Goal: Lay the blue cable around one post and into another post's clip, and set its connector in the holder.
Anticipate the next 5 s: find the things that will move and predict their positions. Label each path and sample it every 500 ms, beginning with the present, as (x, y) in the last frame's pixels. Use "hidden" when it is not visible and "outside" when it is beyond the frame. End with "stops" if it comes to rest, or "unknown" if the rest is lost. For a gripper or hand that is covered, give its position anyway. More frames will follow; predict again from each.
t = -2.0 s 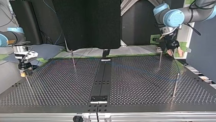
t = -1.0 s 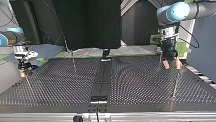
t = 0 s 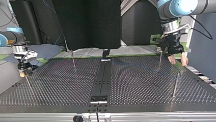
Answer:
robot's left gripper: (177, 59) (182, 61) (182, 55) (177, 49) (176, 47) (177, 47) (177, 47) (168, 45) (146, 38) (134, 31) (122, 26)

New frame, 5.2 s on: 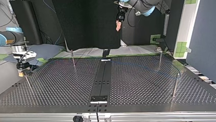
robot's left gripper: (119, 24) (116, 25) (115, 32) (113, 35) (113, 37) (114, 37) (117, 36) stops

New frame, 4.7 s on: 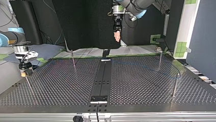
robot's right gripper: (27, 73) (28, 73) (28, 73) (28, 73) (29, 73) (29, 73) (30, 73) (31, 73) (32, 73) (32, 73) (34, 73)

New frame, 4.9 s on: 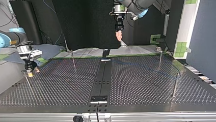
robot's right gripper: (34, 73) (35, 73) (37, 72) (38, 70) (38, 70) (39, 69) (39, 70) (39, 69) (37, 68) stops

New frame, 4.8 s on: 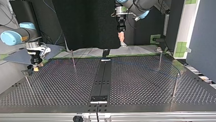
robot's left gripper: (121, 36) (121, 36) (120, 36) (119, 36) (121, 35) (122, 35) (123, 35) (124, 35) (126, 35) stops
robot's right gripper: (38, 67) (42, 67) (58, 63) (74, 53) (87, 44) (86, 39) (87, 40) (90, 40) stops

